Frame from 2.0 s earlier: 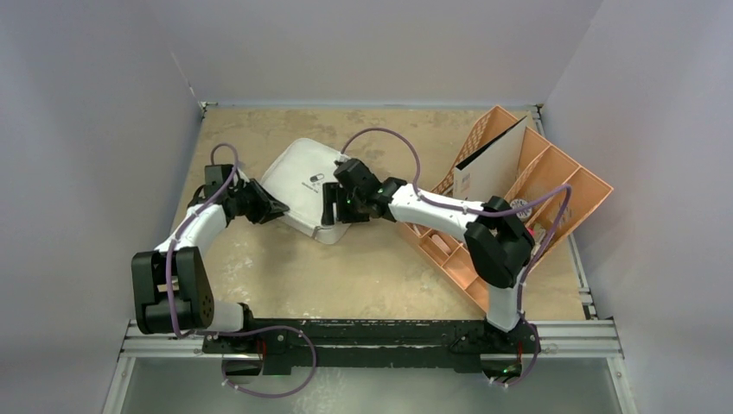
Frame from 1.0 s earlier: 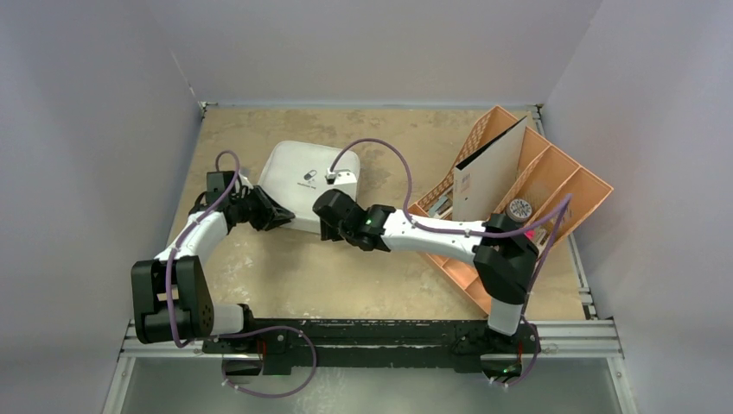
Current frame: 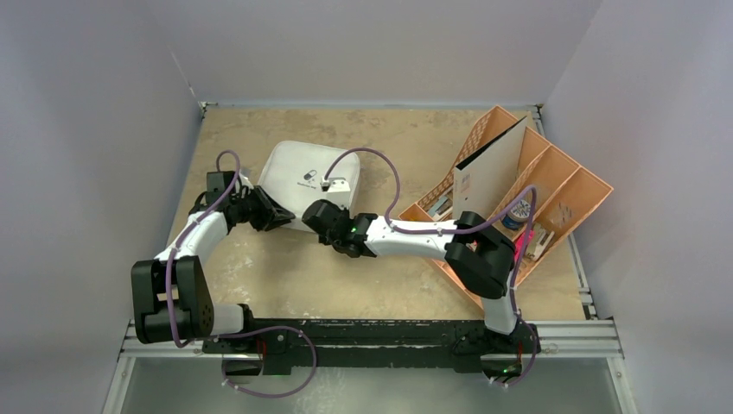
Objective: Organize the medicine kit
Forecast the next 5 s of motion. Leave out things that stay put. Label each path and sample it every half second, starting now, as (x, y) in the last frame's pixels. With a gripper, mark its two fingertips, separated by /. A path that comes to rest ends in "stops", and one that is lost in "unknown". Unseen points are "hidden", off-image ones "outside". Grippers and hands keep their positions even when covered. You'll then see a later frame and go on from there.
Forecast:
white medicine kit case: (308, 188) (310, 189) (313, 191) (322, 192) (332, 192) stops
robot's left gripper: (291, 218)/(293, 215) (288, 221)/(291, 218) (282, 212)/(290, 202) (302, 226)/(311, 215) (309, 228)/(311, 226) (309, 232)/(310, 231) (301, 224)/(302, 222) (294, 212)/(301, 204) (277, 199)/(284, 190) (280, 203)/(287, 195) (284, 201)/(286, 199)
robot's right gripper: (325, 228)/(330, 227) (335, 232)/(335, 232) (322, 238)/(322, 238) (312, 241)/(312, 241) (316, 245)/(316, 245) (324, 245)/(324, 245) (351, 260)/(351, 260) (315, 234)/(323, 228) (292, 234)/(306, 220) (290, 230)/(304, 216) (299, 222)/(299, 221)

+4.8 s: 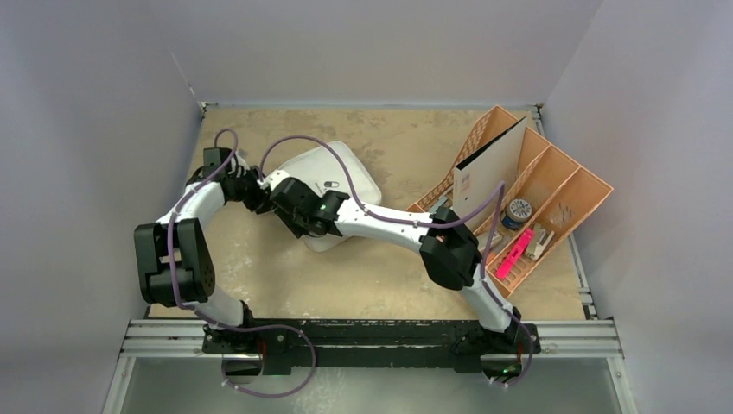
robot's right gripper: (295, 225)/(303, 218) (301, 226)/(301, 226) (313, 231)/(313, 231) (334, 244)/(334, 244) (327, 245)/(330, 242) (315, 247)/(328, 237) (314, 242)/(324, 236) (314, 235)/(314, 235) (315, 234)/(315, 234) (343, 226)/(343, 226) (340, 225)/(340, 225)

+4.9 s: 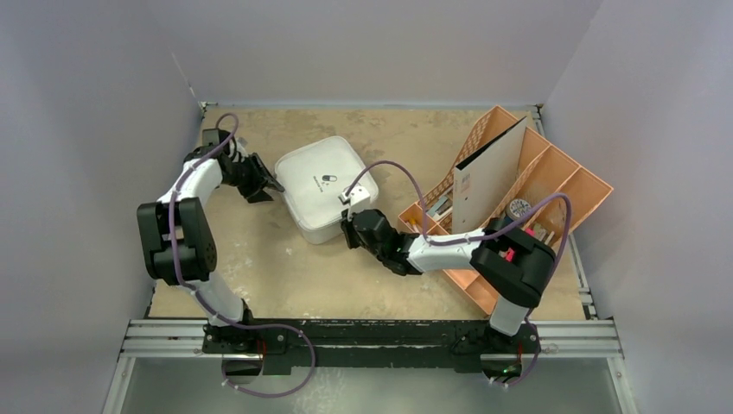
robot's left gripper: (274, 196)/(282, 188) (281, 212)/(291, 202) (285, 213)/(294, 203) (281, 222)/(293, 212) (286, 217)/(289, 214) (288, 212)/(289, 211) (283, 208)/(285, 207) (282, 208)/(283, 207) (281, 207)/(283, 206) (269, 202)/(278, 196) (297, 217)/(307, 207)
robot's right gripper: (342, 225)/(342, 225) (315, 224)/(315, 224) (309, 226)/(309, 226) (309, 226)/(309, 226) (315, 227)/(315, 227) (323, 230)/(323, 230) (341, 229)/(341, 229) (351, 226)/(351, 226) (355, 223)/(355, 223) (351, 221)/(351, 221) (342, 220)/(342, 220)

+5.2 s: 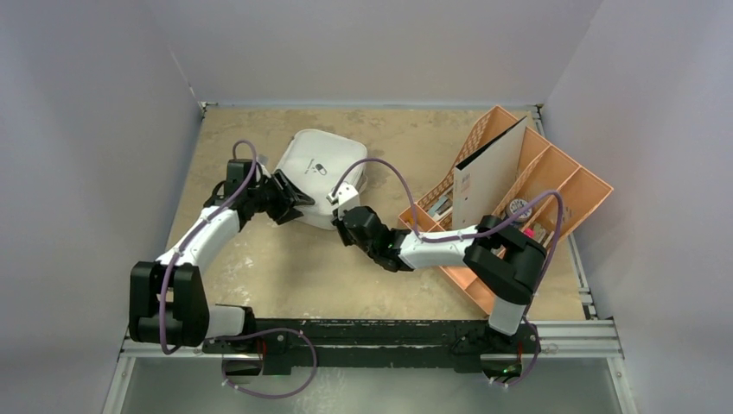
robot's left gripper: (303, 211)/(313, 201) (310, 208)/(311, 206) (309, 204)/(310, 202) (310, 206)/(311, 204) (308, 204)/(309, 202) (306, 204)/(307, 202) (308, 209)/(309, 207) (307, 210)/(309, 208) (306, 213)/(313, 205) (299, 193)/(311, 182) (287, 194)/(300, 184)
robot's right gripper: (338, 222)/(338, 222) (334, 222)/(334, 222) (330, 223)/(330, 223) (340, 223)/(340, 223) (325, 226)/(325, 226) (322, 227)/(322, 227) (341, 226)/(341, 226) (345, 222)/(345, 222) (331, 228)/(337, 222) (318, 234)/(335, 223) (318, 230)/(334, 221)

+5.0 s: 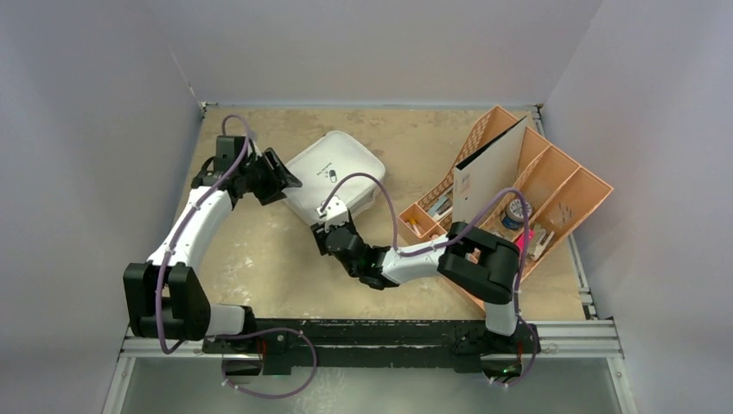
robot's left gripper: (287, 193)/(300, 183) (294, 211)/(307, 200) (300, 209)/(306, 204) (303, 206)/(304, 205) (304, 205)/(305, 203) (300, 212)/(307, 205) (260, 170)/(278, 161) (270, 178)/(286, 170) (273, 197)/(286, 189) (277, 194)/(281, 191) (278, 193)/(281, 191)
robot's right gripper: (318, 230)/(334, 221) (320, 223)/(320, 223) (320, 225)/(320, 225) (331, 221)/(331, 221) (329, 217)/(330, 216) (343, 215)/(355, 211) (342, 201)/(359, 199) (344, 190)/(360, 190) (340, 179)/(355, 176) (346, 200)/(362, 191) (341, 216)/(355, 207)

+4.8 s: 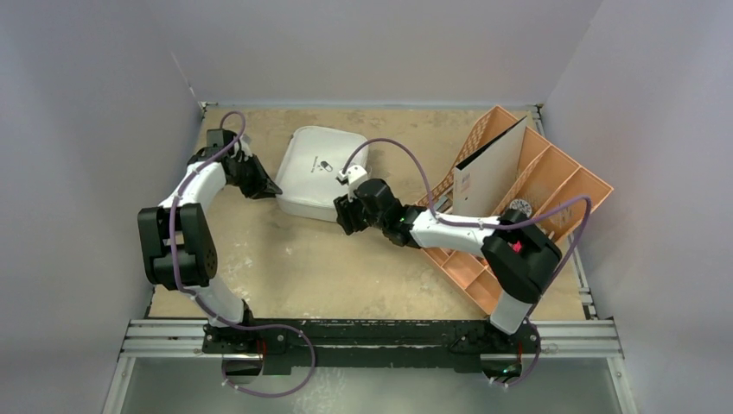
robot's right gripper: (339, 219)/(353, 209) (341, 210)/(350, 203) (344, 206)/(344, 206) (333, 213)/(333, 213) (329, 214)/(330, 213) (342, 216)/(352, 209) (349, 210)/(354, 206) (342, 208)/(342, 208) (355, 206)/(360, 202) (350, 213)/(360, 203) (345, 209)/(349, 205)

